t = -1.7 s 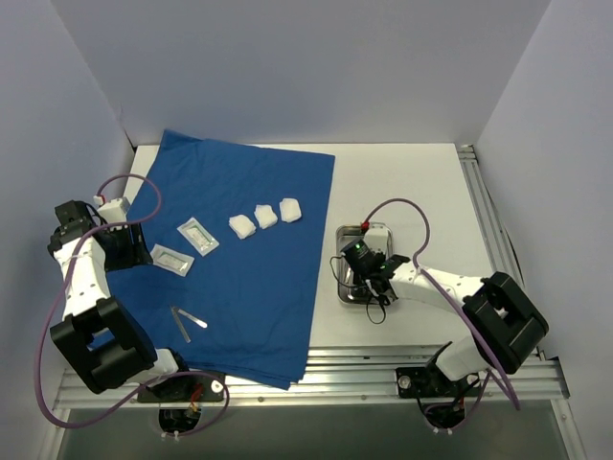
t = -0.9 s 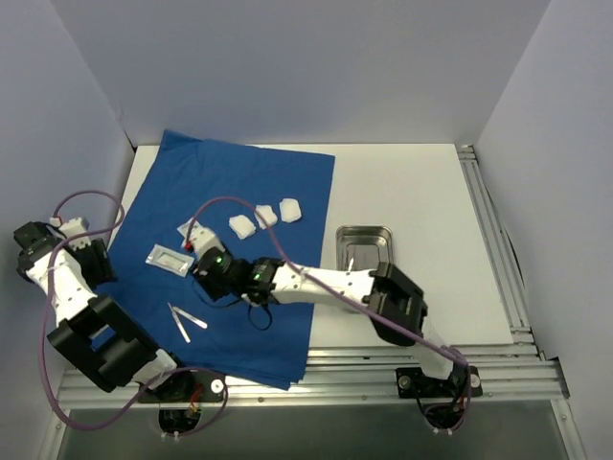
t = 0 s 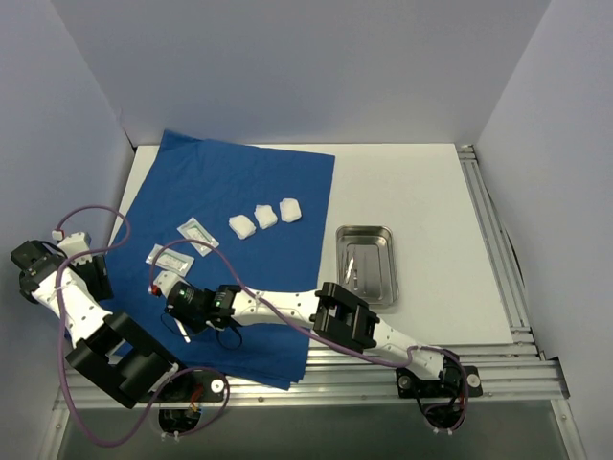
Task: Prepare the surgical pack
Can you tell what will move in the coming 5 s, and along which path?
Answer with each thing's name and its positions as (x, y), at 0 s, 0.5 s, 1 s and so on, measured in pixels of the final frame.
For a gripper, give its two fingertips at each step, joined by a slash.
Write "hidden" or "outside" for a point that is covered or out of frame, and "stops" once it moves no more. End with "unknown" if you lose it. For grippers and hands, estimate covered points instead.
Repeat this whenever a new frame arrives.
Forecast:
flat metal scalpel handle: hidden hidden (261, 286) (307, 280) (355, 280) (370, 279) hidden (371, 279) stops
robot's left gripper: (88, 303)/(113, 296) (91, 301)/(115, 294) (91, 293)/(114, 286) (115, 280)/(137, 275) (121, 276)/(144, 272) (122, 277)/(145, 274) (122, 276)/(146, 276) (69, 310)/(101, 299) (62, 313)/(98, 301) (73, 311)/(107, 300) (76, 308)/(110, 298)
robot's right gripper: (190, 317)/(195, 310) (191, 315)/(192, 315) (205, 290)/(205, 290) (329, 240)/(330, 240) (364, 273)/(364, 273) (355, 267)/(365, 267) (268, 260)/(283, 255) (170, 319)/(180, 305) (168, 321)/(177, 308) (170, 322)/(175, 314) (173, 320)/(173, 319)

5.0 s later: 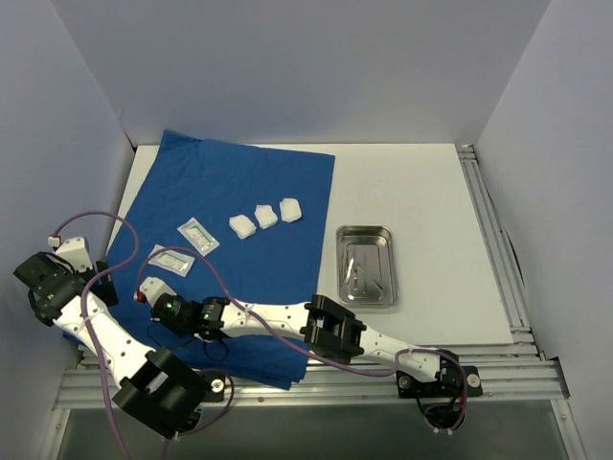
robot's left gripper: (75, 308)/(110, 298) (78, 306)/(112, 297) (82, 308)/(116, 299) (91, 304)/(123, 296) (120, 278)/(151, 276) (118, 272)/(149, 269) (116, 273)/(147, 270) (118, 273)/(149, 270) (120, 269)/(150, 267) (120, 268)/(151, 266) (120, 254)/(150, 252)
robot's right gripper: (173, 320)/(173, 319) (186, 319)/(186, 318) (216, 301)/(217, 300) (255, 269)/(255, 269) (345, 250)/(345, 250) (362, 264)/(362, 264) (363, 269)/(368, 269) (378, 262)/(380, 262) (377, 271)/(378, 271) (371, 278)/(371, 278) (363, 242)/(364, 242)

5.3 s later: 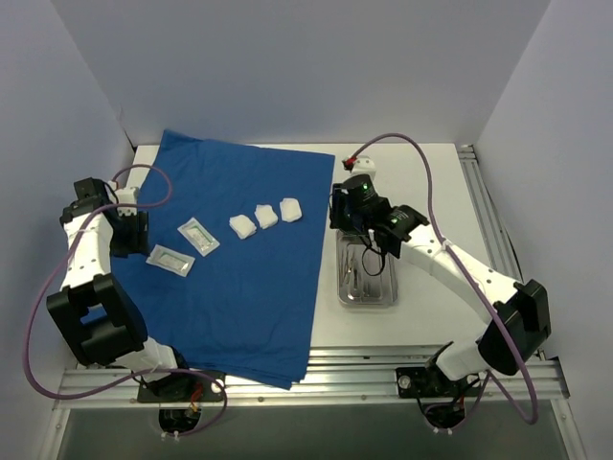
white sealed packet: (170, 260) (170, 260) (171, 260) (178, 261) (189, 262) (203, 262) (211, 263) (216, 260) (251, 246) (352, 239) (370, 256)
robot's left gripper: (127, 257)/(150, 255) (141, 259)/(158, 257) (149, 257)/(166, 256) (162, 254)/(165, 254) (173, 247)/(173, 247) (193, 247)/(193, 247) (199, 244)/(199, 244) (201, 243)/(201, 243) (181, 226)/(204, 233) (166, 224)/(193, 229) (164, 226)/(192, 230)
robot's right gripper: (332, 215)/(339, 215) (317, 225)/(324, 223) (313, 233)/(320, 231) (311, 232)/(318, 230) (294, 232)/(302, 229) (232, 246)/(251, 230) (220, 269)/(229, 257) (214, 263)/(214, 263) (246, 235)/(246, 235) (352, 246)/(352, 246) (371, 263)/(371, 263)

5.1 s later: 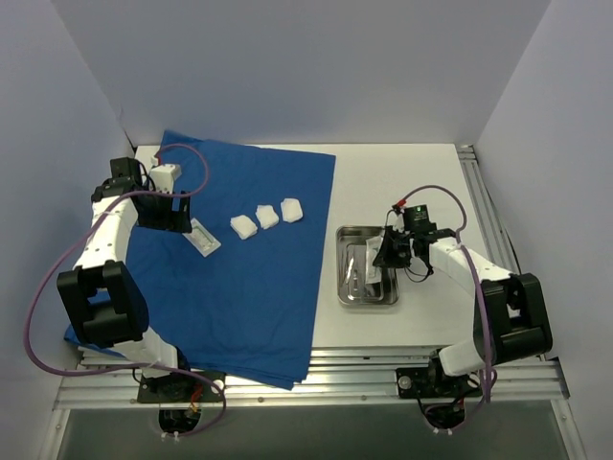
white sealed packet: (200, 237) (200, 237) (200, 237) (203, 239) (214, 245) (214, 245) (214, 245) (213, 245) (213, 244) (220, 247) (229, 252)
robot's left gripper: (163, 226)/(191, 230) (159, 229)/(189, 233) (172, 222)/(194, 226) (181, 228)/(201, 231) (199, 233)/(199, 234) (192, 233)/(203, 235) (196, 237)/(212, 240) (196, 237)/(211, 240) (193, 232)/(210, 237) (208, 237)/(210, 238) (216, 244)/(216, 244)
robot's right gripper: (374, 264)/(374, 264) (375, 255)/(387, 257) (371, 242)/(385, 243) (366, 244)/(379, 244) (365, 244)/(378, 244) (326, 235)/(339, 233) (305, 245)/(317, 241) (290, 248)/(302, 244) (289, 250)/(301, 246) (285, 251)/(297, 247) (262, 251)/(273, 247)

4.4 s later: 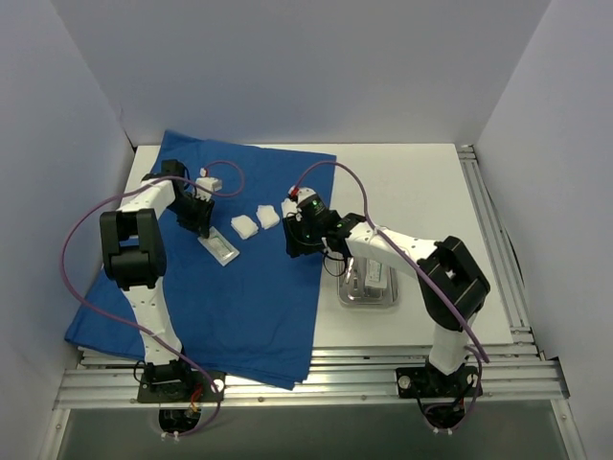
white sealed packet: (218, 246) (228, 251) (236, 256) (236, 257) (234, 262) (233, 264) (234, 264) (297, 237) (377, 251) (377, 259) (377, 268)
robot's left gripper: (204, 235)/(210, 237) (214, 244)/(214, 244) (219, 240)/(219, 240) (219, 245)/(219, 245) (215, 258)/(215, 258) (215, 257)/(215, 257) (207, 249)/(209, 250) (172, 224)/(189, 228) (171, 230)/(189, 233) (172, 230)/(190, 233) (177, 230)/(194, 234)
robot's right gripper: (288, 250)/(300, 246) (268, 252)/(278, 248) (242, 254)/(253, 249) (231, 253)/(239, 248) (228, 259)/(234, 256) (228, 263)/(230, 263) (233, 261)/(233, 261) (307, 216)/(307, 216) (377, 256)/(377, 256) (373, 262)/(373, 262) (375, 259)/(386, 260)

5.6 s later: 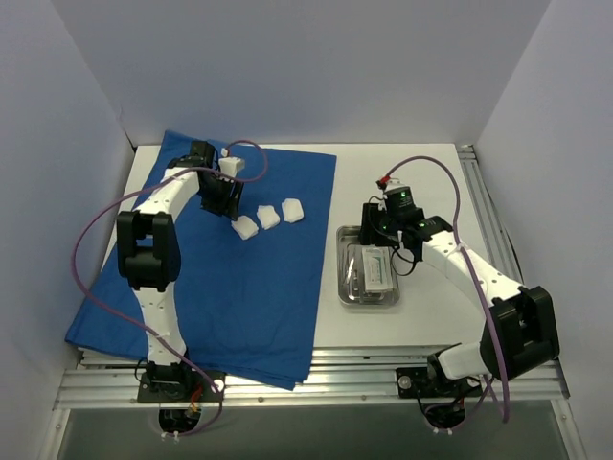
white gauze pad: (244, 227) (245, 227) (247, 227) (250, 225) (269, 210) (269, 216) stops
robot's left gripper: (221, 215)/(237, 219) (232, 221)/(246, 224) (244, 225)/(247, 226) (245, 222)/(245, 222) (268, 202)/(269, 202) (269, 215)/(269, 215) (264, 213)/(265, 213) (265, 206)/(265, 206) (257, 202)/(271, 210) (261, 208)/(272, 214) (268, 212)/(270, 213)

